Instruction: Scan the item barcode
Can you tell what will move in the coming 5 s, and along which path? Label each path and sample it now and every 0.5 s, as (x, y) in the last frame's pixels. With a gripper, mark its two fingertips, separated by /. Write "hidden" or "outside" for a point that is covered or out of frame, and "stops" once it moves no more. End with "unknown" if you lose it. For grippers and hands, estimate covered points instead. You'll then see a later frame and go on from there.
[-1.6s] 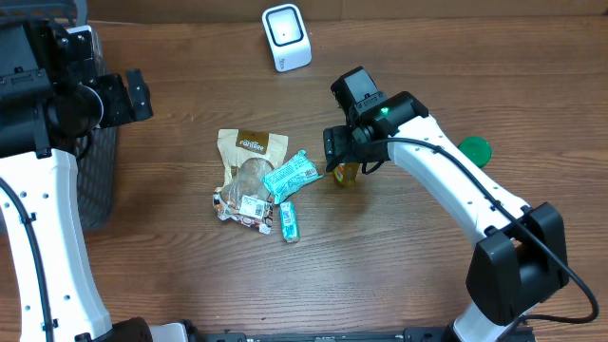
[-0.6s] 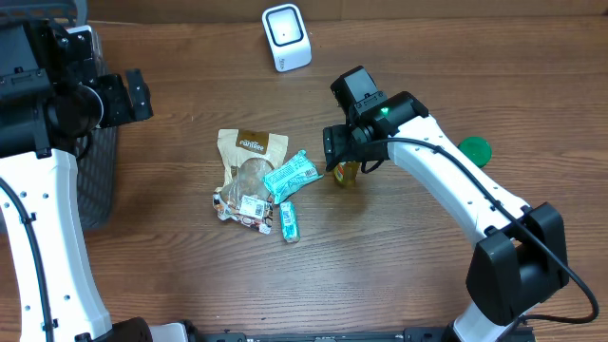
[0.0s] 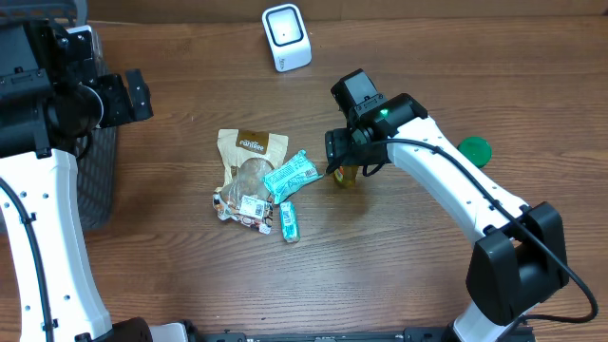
yellow liquid bottle with silver cap: (349, 164) (349, 164) (349, 164) (349, 164) (349, 164) (349, 164) (349, 165) (349, 166) (349, 160) (343, 150) (326, 149)
robot's right gripper: (333, 157)/(368, 155) (336, 157)/(365, 156) (337, 159)/(363, 158) (337, 156)/(358, 154) (337, 156)/(358, 155) (335, 156)/(359, 154) (339, 157)/(358, 156) (338, 161)/(362, 159) (342, 160)/(358, 161) (355, 128)/(365, 131) (344, 135)/(348, 139)

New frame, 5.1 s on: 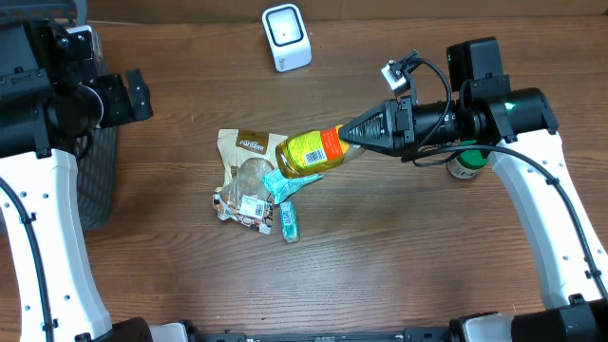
yellow liquid bottle with silver cap: (323, 149) (323, 151) (324, 152) (328, 155) (337, 160) (348, 135) (359, 82) hidden hidden (291, 16) (292, 18)
robot's right gripper: (344, 136)/(348, 140) (344, 137)/(348, 141) (345, 139)/(348, 145) (345, 143)/(349, 148) (349, 147)/(360, 149) (346, 158)/(362, 157) (354, 78)/(371, 76) (308, 43)/(322, 35) (282, 20)/(293, 11) stops

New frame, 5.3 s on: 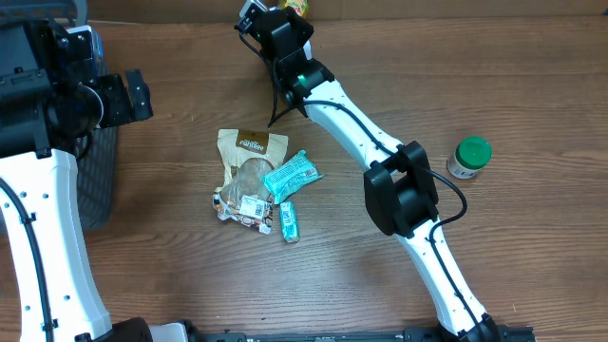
yellow liquid bottle with silver cap: (292, 18) (300, 14) hidden hidden hidden (464, 152) (461, 137) (459, 124) stops
white jar with green lid: (469, 158) (469, 158) (469, 158) (476, 161) (483, 165) (490, 169) stops
robot's right gripper: (284, 24)/(292, 14) (292, 20)/(302, 11) (387, 27)/(403, 23) (445, 94)/(459, 98) (443, 118)/(456, 122) (462, 135)/(476, 140) (457, 113)/(473, 119) (445, 108)/(487, 126) (442, 66)/(492, 83) (351, 91)/(399, 98) (306, 133)/(351, 131)

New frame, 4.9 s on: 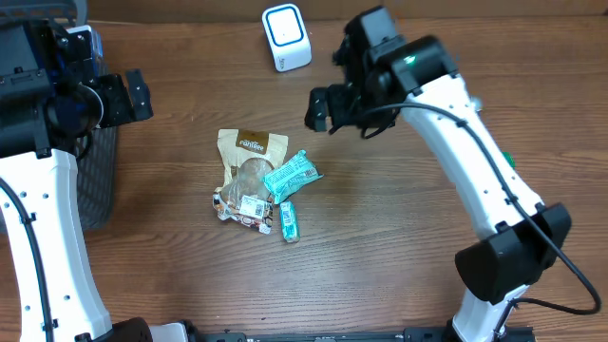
robot's right gripper: (311, 124)/(357, 123) (299, 147)/(342, 145) (295, 141)/(338, 140) (292, 135)/(335, 135) (296, 124)/(319, 123) (311, 145)/(311, 145) (275, 157)/(275, 157) (274, 154)/(274, 154) (280, 162)/(280, 162) (288, 161)/(288, 161) (297, 164)/(297, 164)

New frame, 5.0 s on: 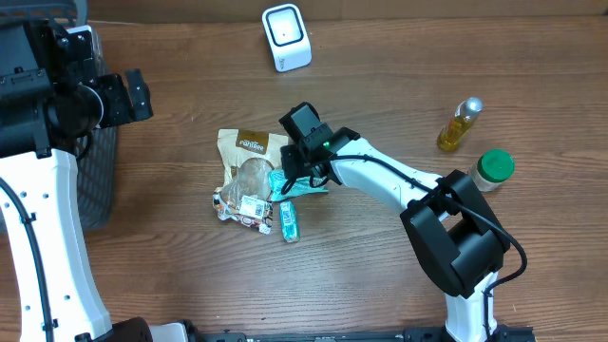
teal wipes packet: (297, 181) (298, 181) (299, 182) (299, 184) (299, 184) (299, 184) (299, 184) (301, 185) (335, 181) (347, 179) (349, 179)
robot's right gripper: (297, 164)/(297, 164) (300, 162)/(300, 162) (302, 161)/(302, 161) (320, 167)/(320, 167) (357, 185)/(357, 185) (354, 171)/(354, 171) (304, 180)/(304, 180) (307, 189)/(307, 189) (343, 186)/(343, 186) (358, 184)/(358, 184) (350, 162)/(363, 164)

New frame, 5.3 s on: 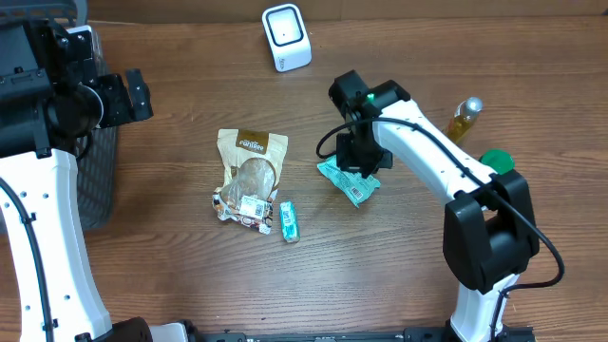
robot's right gripper: (357, 171)/(361, 171) (358, 189)/(366, 189) (354, 191)/(371, 189) (357, 197)/(365, 196) (354, 197)/(360, 196) (352, 197)/(356, 196) (349, 197)/(357, 197) (337, 200)/(359, 197) (332, 200)/(361, 197) (339, 194)/(366, 191) (359, 208)/(362, 208)

